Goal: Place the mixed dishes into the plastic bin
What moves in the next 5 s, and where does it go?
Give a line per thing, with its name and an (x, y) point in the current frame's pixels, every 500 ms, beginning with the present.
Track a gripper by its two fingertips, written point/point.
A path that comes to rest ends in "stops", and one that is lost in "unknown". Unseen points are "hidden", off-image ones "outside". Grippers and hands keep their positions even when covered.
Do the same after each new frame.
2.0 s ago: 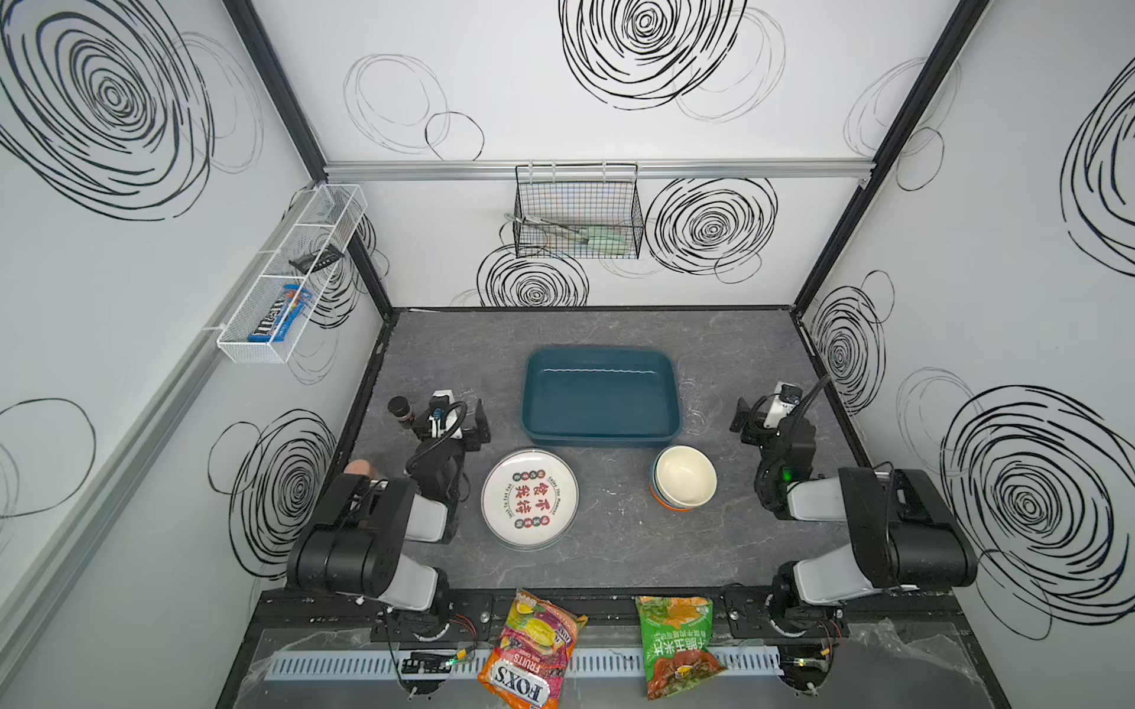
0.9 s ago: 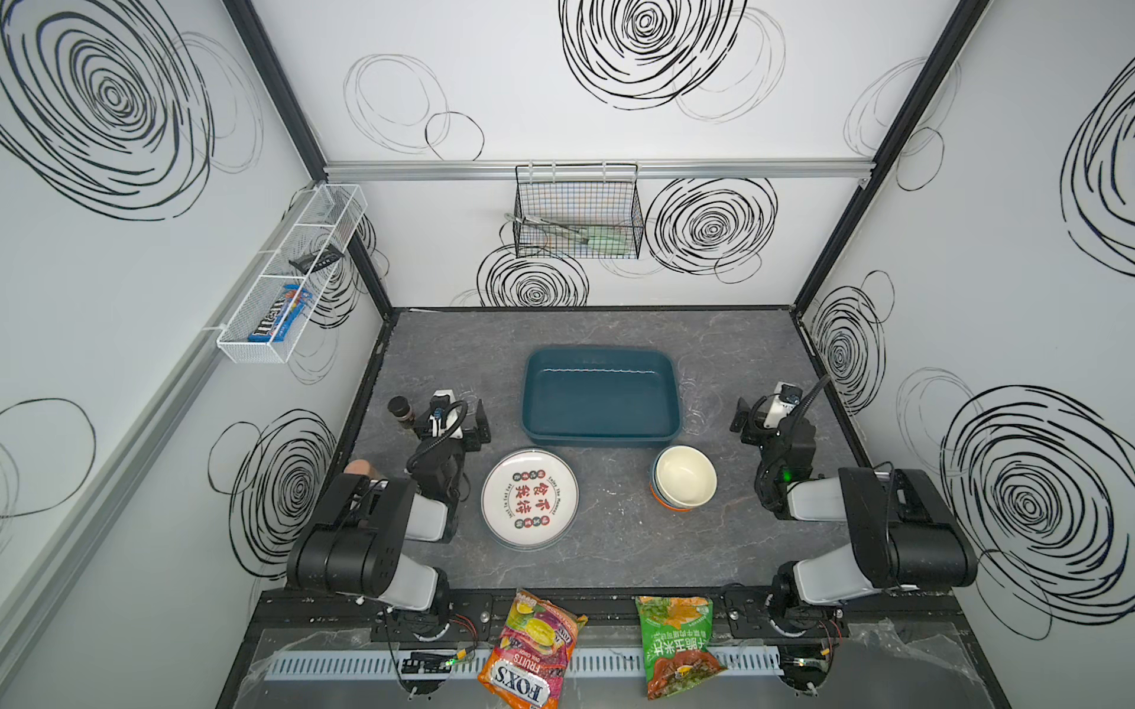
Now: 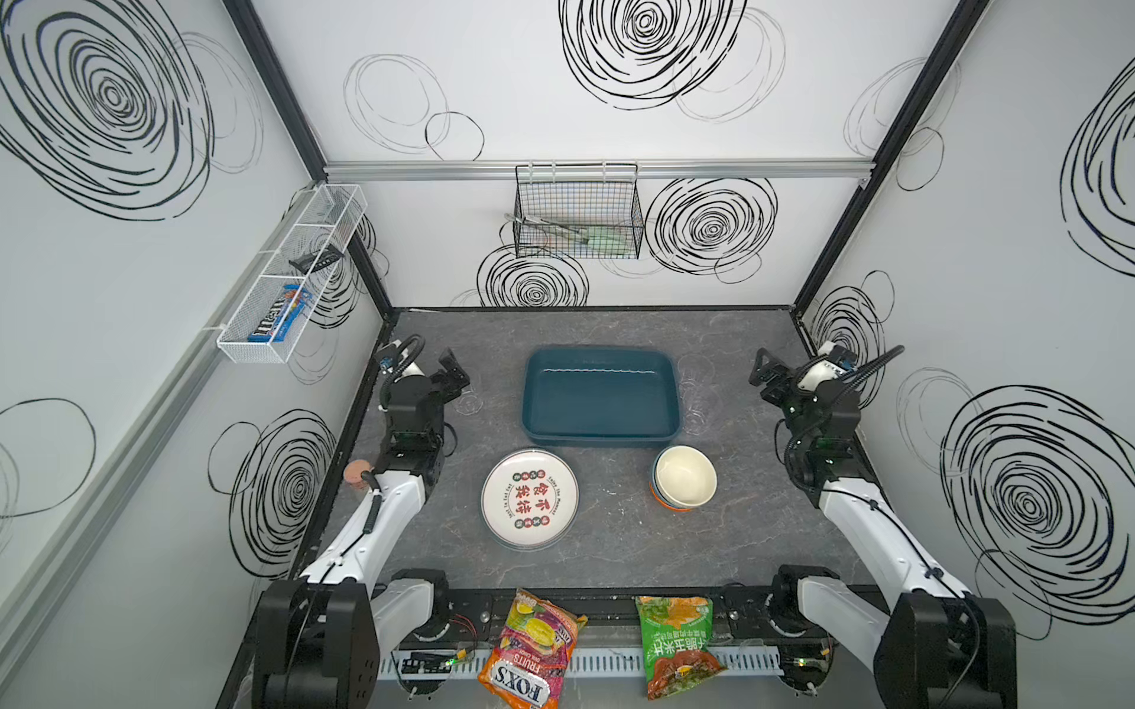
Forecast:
left gripper: (438, 358)/(449, 349) (465, 388)/(472, 390) (470, 447)/(474, 456) (486, 477)/(486, 489) (495, 491)/(491, 503) (496, 496)/(491, 507) stops
right gripper: (759, 351)/(768, 353) (706, 344)/(711, 353) (614, 406)/(622, 415) (578, 450)/(584, 459) (566, 468)/(571, 477) (562, 470)/(568, 477) (561, 473)/(566, 480) stops

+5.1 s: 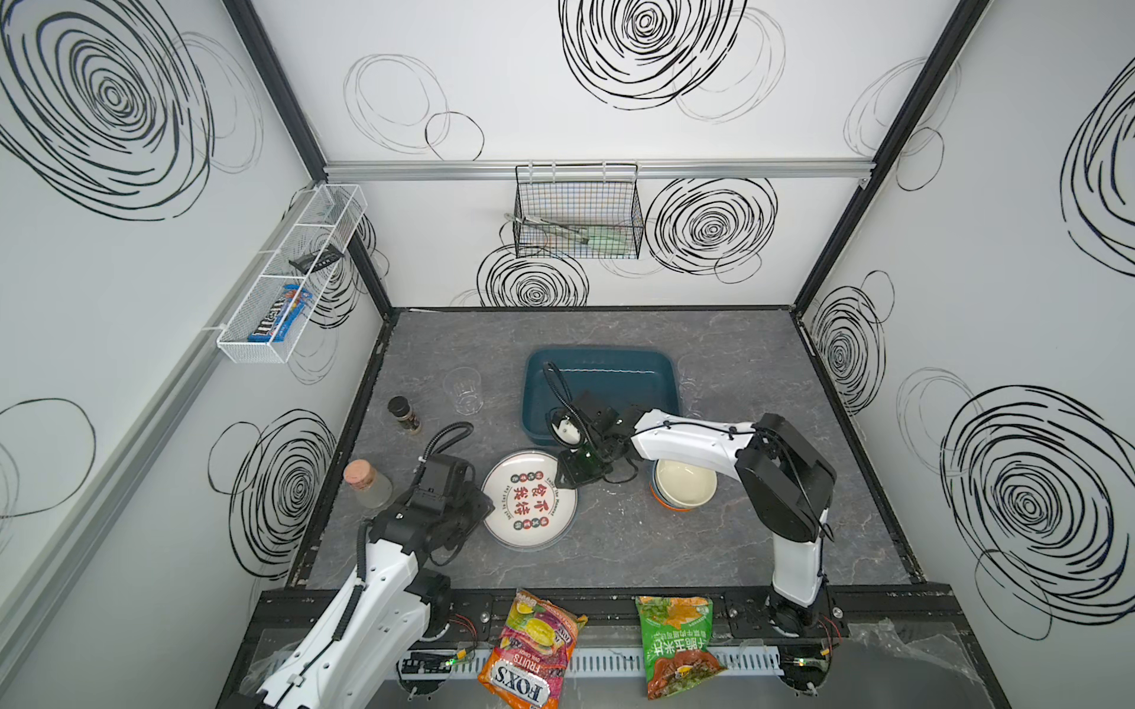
white plate with red characters: (530, 498) (530, 498) (528, 498) (524, 499) (519, 498) (518, 496) (516, 487) (517, 479) (537, 462) (564, 444) (581, 431)
left gripper: (493, 503)/(490, 512) (493, 503)/(490, 512) (495, 503)/(490, 512) (494, 504)/(490, 512) (492, 506)/(489, 512) (487, 506)/(487, 509) (486, 500)/(486, 503) (483, 489)/(483, 493) (500, 469)/(500, 473) (527, 449)/(527, 453) (543, 436)/(542, 440)
right gripper: (555, 480)/(560, 486) (555, 470)/(560, 477) (553, 473)/(559, 480) (553, 475)/(559, 482) (553, 477)/(559, 484) (553, 478)/(558, 484) (551, 477)/(557, 482) (563, 451)/(571, 461) (592, 429)/(601, 440) (620, 415)/(629, 425) (616, 414)/(624, 424)

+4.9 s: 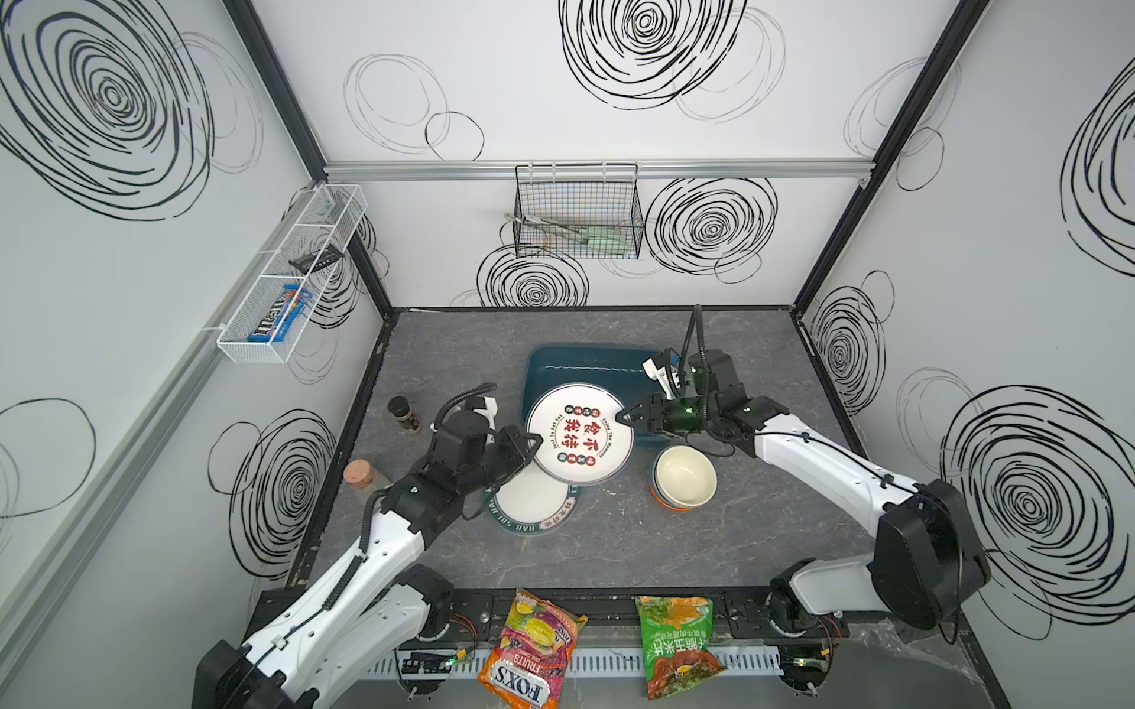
white plate with red characters: (580, 432) (587, 424) (588, 414) (584, 397) (578, 393) (572, 395) stops
left gripper: (541, 438)/(541, 441) (550, 429)/(548, 434) (544, 421)/(535, 440) (527, 430)/(519, 451) (526, 440)/(517, 459) (525, 444)/(516, 464) (524, 447)/(515, 466) (523, 451)/(515, 469) (518, 455)/(510, 472) (503, 460)/(499, 476) (498, 470)/(495, 485)
right gripper: (615, 415)/(624, 425) (619, 411)/(624, 418) (620, 403)/(622, 407) (614, 389)/(615, 392) (606, 386)/(608, 390) (601, 389)/(602, 393) (600, 391)/(604, 395) (601, 391)/(607, 398) (602, 389)/(611, 400) (591, 403)/(600, 414) (578, 437)/(586, 446)

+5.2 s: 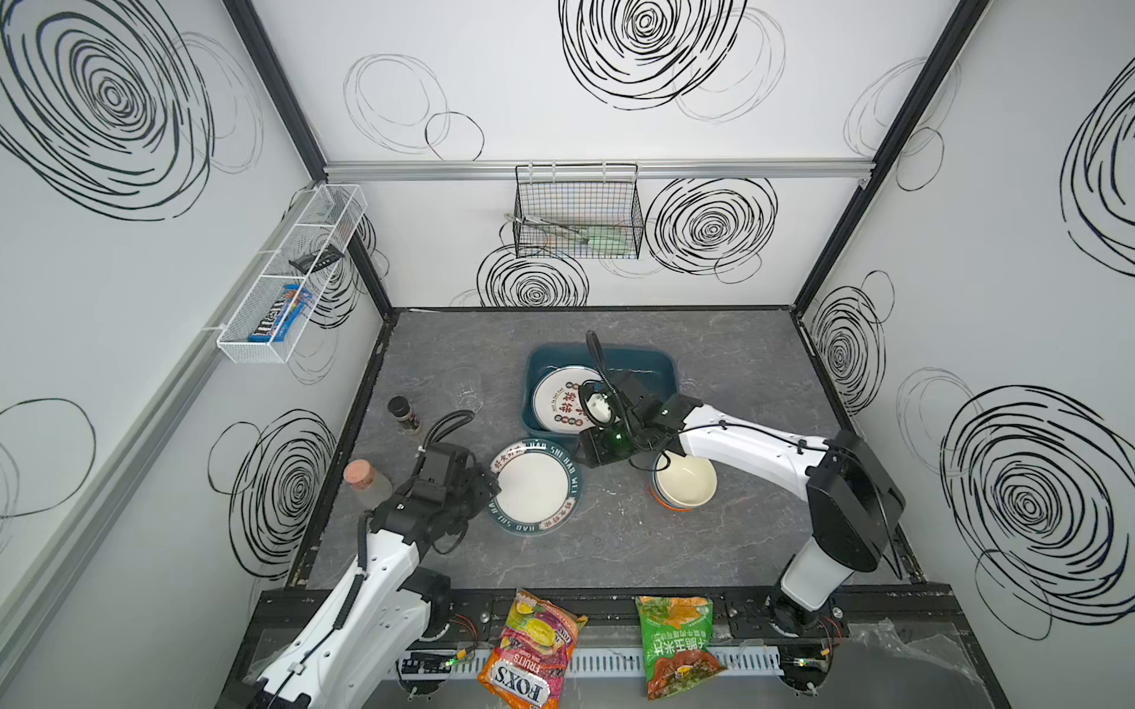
left gripper: (497, 475)/(495, 489) (498, 489)/(495, 502) (500, 491)/(497, 503) (501, 494)/(497, 504) (502, 496)/(497, 505) (502, 497)/(497, 506) (502, 498)/(497, 507) (500, 500)/(496, 508) (494, 505)/(493, 510) (490, 501)/(490, 504) (490, 495)/(490, 499)

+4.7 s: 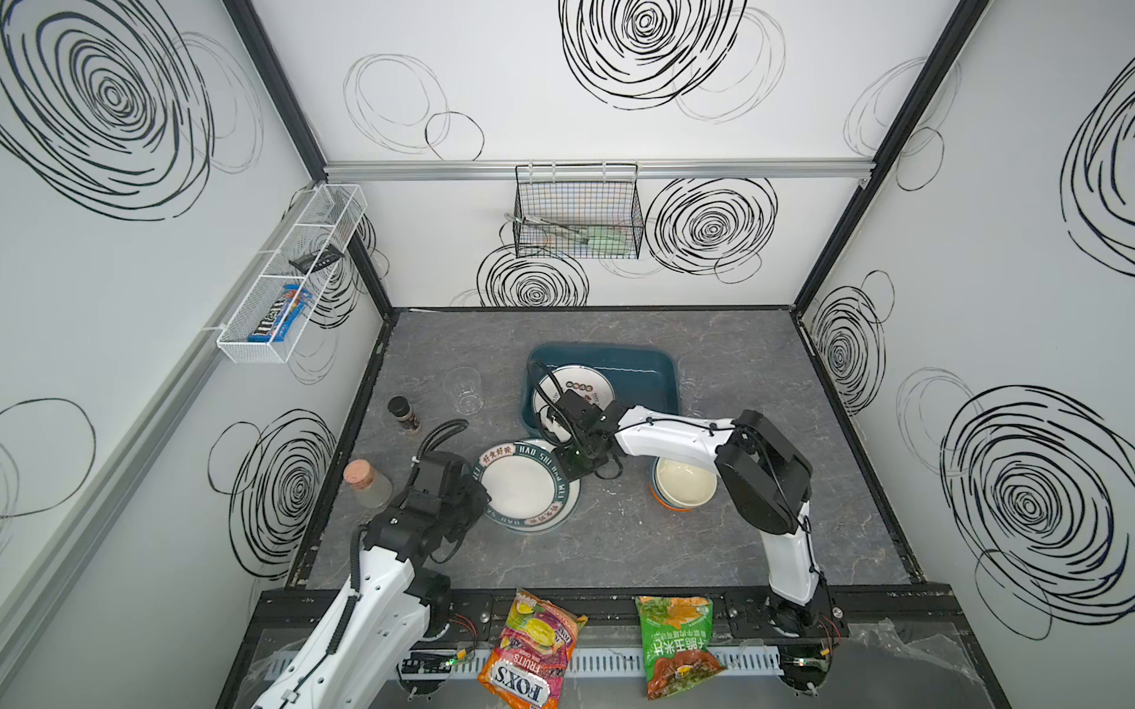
plate with green lettered rim: (520, 486) (518, 484) (518, 475) (524, 457) (541, 441) (566, 425) (591, 402) (594, 392) (585, 390) stops
left gripper: (490, 496)/(490, 500) (490, 495)/(490, 498) (488, 485)/(488, 488) (489, 469)/(489, 472) (503, 453)/(503, 458) (527, 438)/(525, 445) (532, 427)/(527, 447) (530, 443)/(521, 463) (527, 447)/(520, 468) stops
right gripper: (553, 456)/(564, 471) (550, 454)/(562, 470) (554, 441)/(566, 456) (570, 426)/(578, 439) (584, 415)/(590, 425) (598, 408)/(601, 413) (624, 390)/(626, 393) (622, 381)/(624, 385) (614, 379)/(615, 383) stops

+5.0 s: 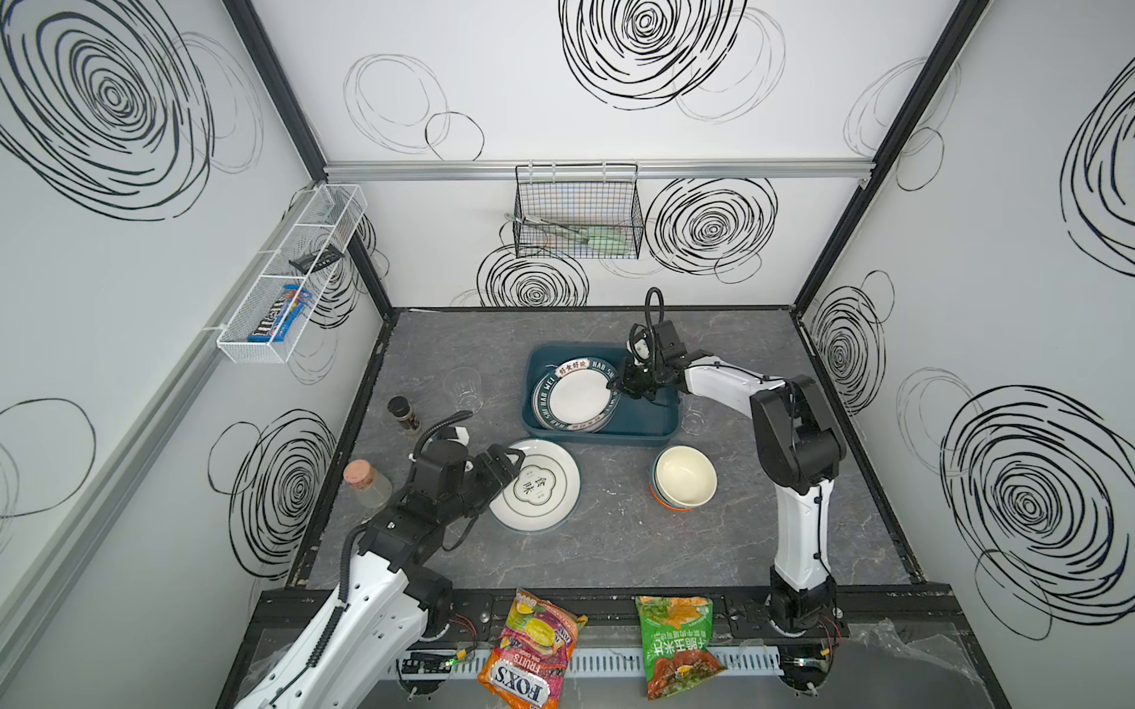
left gripper: (523, 452)/(516, 471) (523, 452)/(516, 471) (519, 451)/(512, 471) (513, 454)/(507, 473) (507, 459)/(502, 477) (503, 468)/(499, 484) (502, 480)/(498, 495) (502, 488)/(498, 501) (503, 492)/(499, 504) stops
right gripper: (607, 385)/(608, 388) (608, 386)/(614, 393) (613, 386)/(620, 395) (615, 385)/(622, 395) (607, 370)/(615, 383) (587, 416)/(595, 428) (571, 451)/(579, 462) (565, 464)/(572, 473) stops

